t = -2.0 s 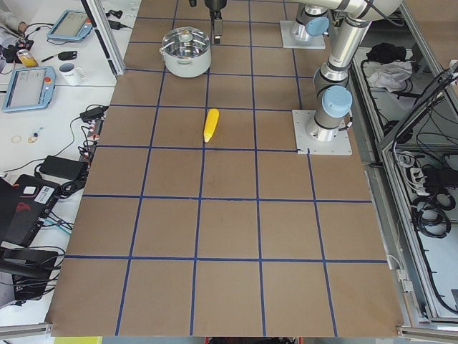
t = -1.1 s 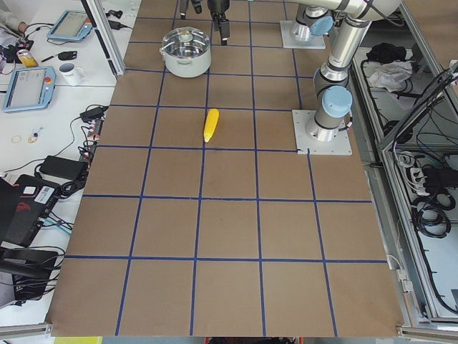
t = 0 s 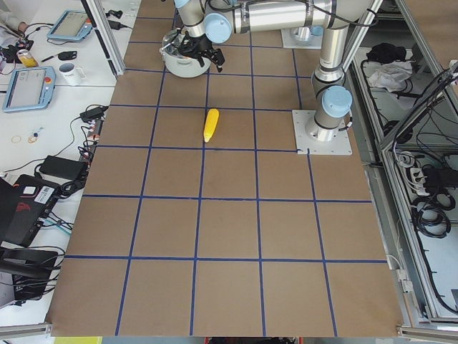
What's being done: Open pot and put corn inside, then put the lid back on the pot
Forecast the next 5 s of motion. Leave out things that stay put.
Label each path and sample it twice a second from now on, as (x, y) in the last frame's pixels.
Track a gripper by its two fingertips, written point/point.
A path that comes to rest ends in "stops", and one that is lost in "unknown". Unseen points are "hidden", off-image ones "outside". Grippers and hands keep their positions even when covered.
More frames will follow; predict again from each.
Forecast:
yellow corn cob: (211, 125) (211, 125) (211, 125) (211, 125) (211, 125) (214, 124) (211, 112) (199, 87) (187, 62) (183, 48) (183, 43)
glass pot lid: (186, 42) (186, 42) (186, 42) (189, 34) (196, 11) (210, 2) (220, 0) hidden hidden hidden hidden
robot's left gripper: (221, 77)/(205, 73) (221, 96)/(204, 93) (219, 112)/(201, 109) (221, 123)/(203, 122) (220, 125)/(203, 125) (219, 126)/(210, 126) (219, 120)/(213, 120) (205, 99)/(198, 99) (190, 66)/(182, 66) (188, 46)/(181, 46) (184, 39)/(178, 39)
robot's right gripper: (179, 34)/(182, 24) (180, 39)/(183, 29) (181, 39)/(183, 33) (179, 32)/(181, 27) (189, 3)/outside outside outside stops

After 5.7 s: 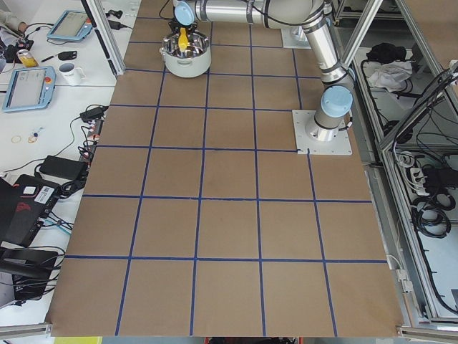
yellow corn cob: (183, 37) (184, 40) (184, 43) (185, 46) (186, 50) stops
glass pot lid: hidden hidden hidden hidden hidden hidden hidden (185, 27) (184, 35) (185, 39) (186, 41)
robot's left gripper: (186, 40)/(180, 39) (188, 43)/(182, 42) (186, 42)/(179, 41) (191, 40)/(175, 38) (194, 34)/(179, 32) (191, 33)/(172, 28) (203, 43)/(185, 35) (215, 42)/(205, 28) (215, 43)/(211, 29) (211, 48)/(209, 34) (211, 50)/(208, 36)
robot's right gripper: outside outside outside outside outside outside outside (180, 21)/(181, 16) (179, 32)/(180, 28) (181, 37)/(182, 31) (181, 37)/(182, 32)

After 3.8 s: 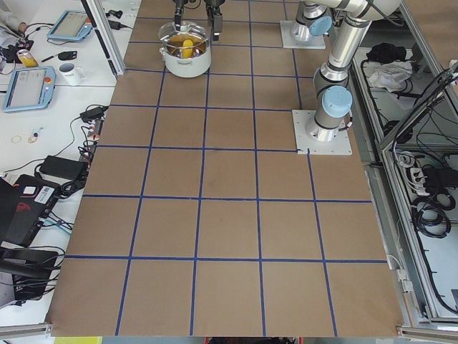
robot's left gripper: (215, 42)/(210, 28) (212, 46)/(210, 32) (211, 50)/(208, 35) (212, 50)/(209, 36) stops
robot's right gripper: (178, 30)/(179, 25) (180, 36)/(182, 31) (181, 37)/(182, 32) (182, 38)/(183, 33) (181, 39)/(182, 33) (180, 40)/(181, 34) (179, 39)/(181, 31) (181, 12)/(184, 3) outside outside outside

